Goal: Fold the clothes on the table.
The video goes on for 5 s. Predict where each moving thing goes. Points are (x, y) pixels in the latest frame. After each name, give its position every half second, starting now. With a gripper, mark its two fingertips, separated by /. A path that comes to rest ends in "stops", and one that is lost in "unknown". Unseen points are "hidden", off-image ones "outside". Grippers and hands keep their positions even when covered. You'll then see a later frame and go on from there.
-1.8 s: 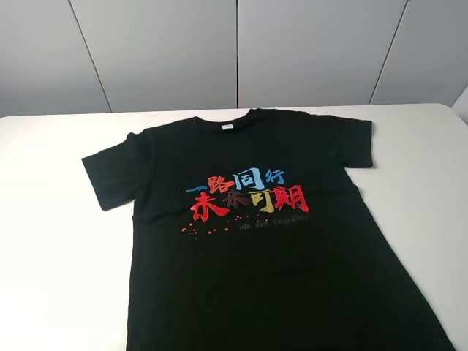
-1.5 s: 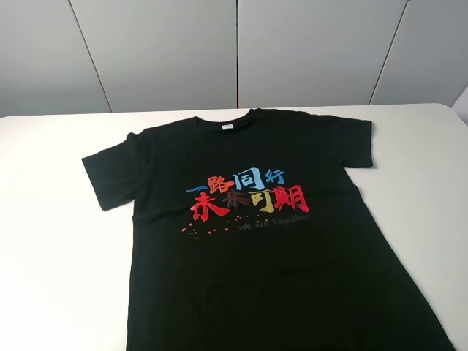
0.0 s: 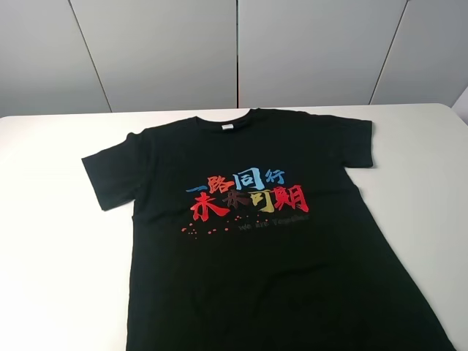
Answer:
left gripper: outside (39, 117)/(45, 111) (119, 193)/(124, 189) (141, 236)/(146, 233) (142, 238)/(148, 229) (144, 238)/(150, 222) (143, 237)/(150, 219) (140, 233)/(146, 221) (138, 229)/(142, 224) stops
right gripper: outside (385, 102)/(392, 110) (361, 153)/(367, 159) (351, 161)/(356, 166) (350, 160)/(355, 165) (349, 157)/(355, 163) (348, 160)/(354, 168) (344, 173)/(349, 185) (340, 186)/(345, 202) (339, 190)/(347, 207) (341, 187)/(354, 204)

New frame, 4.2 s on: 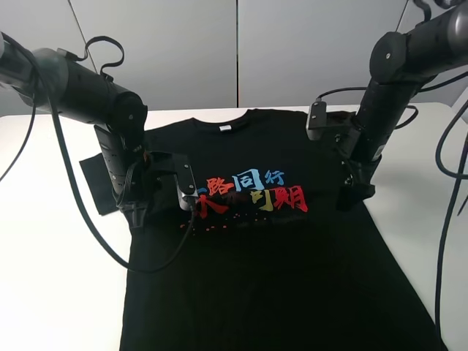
black printed T-shirt: (257, 234) (258, 234) (259, 234) (259, 232) (258, 229) (259, 168) (267, 84) (264, 91) (264, 84) (266, 74) (261, 84)
left gripper: (137, 227)/(140, 224) (137, 227)/(140, 224) (137, 227)/(140, 224) (139, 216)/(144, 214) (146, 192)/(151, 189) (153, 120)/(158, 116) (158, 39)/(163, 35) (163, 43)/(168, 39) (162, 34)/(167, 30) (160, 21)/(166, 17) (150, 41)/(156, 37)
right gripper: (338, 192)/(343, 209) (340, 188)/(350, 206) (341, 185)/(357, 202) (344, 176)/(365, 196) (347, 159)/(374, 187) (352, 90)/(378, 125) (359, 12)/(382, 37) (365, 28)/(391, 66) (364, 25)/(389, 64) (361, 16)/(385, 54) (361, 39)/(387, 76)

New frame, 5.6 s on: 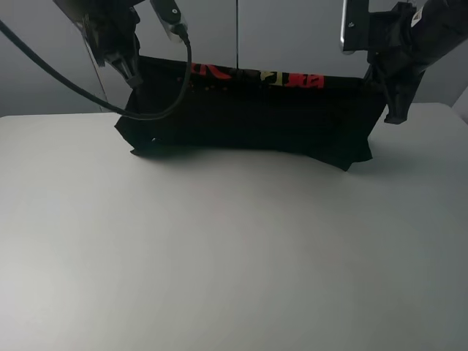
black printed T-shirt: (252, 111) (247, 165) (235, 194) (231, 185) (226, 184) (225, 181) (223, 178) (226, 180) (232, 184) (235, 186) (235, 186)
left gripper: (134, 86)/(140, 82) (104, 150)/(110, 142) (76, 195)/(84, 188) (86, 177)/(93, 170) (110, 172)/(116, 165) (128, 171)/(134, 165) (127, 160)/(132, 155) (122, 151)/(130, 145) (118, 144)/(130, 137) (108, 134)/(132, 132) (105, 150)/(139, 151)
right gripper: (363, 86)/(393, 122) (358, 173)/(427, 193) (363, 219)/(451, 251) (354, 176)/(400, 211) (347, 156)/(363, 191) (342, 150)/(346, 185) (339, 152)/(337, 183) (327, 150)/(331, 173) (313, 147)/(325, 160) (302, 144)/(320, 150) (309, 149)/(328, 150)

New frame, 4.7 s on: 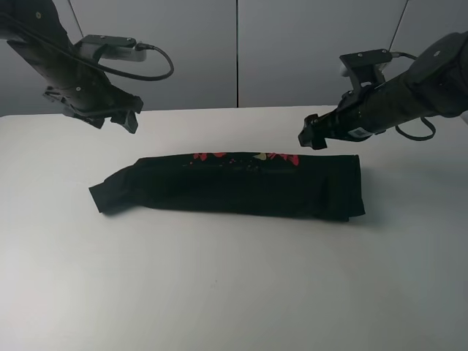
black printed T-shirt: (235, 186) (235, 186) (235, 186) (235, 186) (235, 186) (235, 186) (236, 186) (237, 186) (241, 175) (220, 171) (203, 175)
left gripper: (99, 127)/(134, 132) (109, 169)/(143, 165) (102, 181)/(137, 176) (99, 182)/(134, 180) (102, 188)/(134, 184) stops
right gripper: (301, 143)/(318, 148) (315, 154)/(335, 151) (327, 164)/(373, 161) (328, 175)/(372, 175) (325, 184)/(368, 183) (324, 190)/(362, 189) (327, 196)/(355, 195) (333, 193)/(343, 194) (327, 161)/(333, 163) (277, 138)/(282, 141) (235, 145)/(240, 149)

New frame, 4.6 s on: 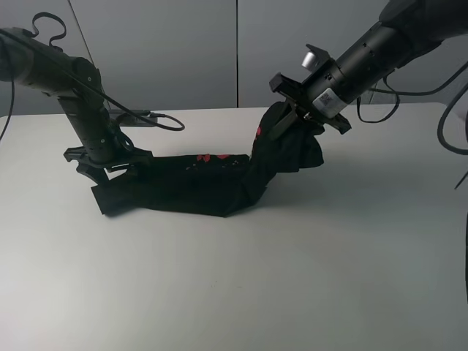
black printed T-shirt: (216, 170) (201, 176) (185, 181) (179, 182) stops
left gripper: (105, 188)/(136, 184) (105, 188)/(136, 184) (105, 188)/(136, 184) (103, 163)/(135, 161) (99, 121)/(134, 123) (96, 93)/(133, 99) (82, 88)/(114, 91) (49, 75)/(68, 72) (15, 62)/(22, 53) outside outside
right gripper: (270, 135)/(275, 139) (230, 147)/(235, 150) (190, 158)/(196, 161) (163, 153)/(176, 162) (145, 138)/(170, 156) (128, 133)/(163, 153) (150, 142)/(186, 151) (227, 143)/(257, 148) (303, 144)/(329, 144) (361, 147)/(366, 159) outside

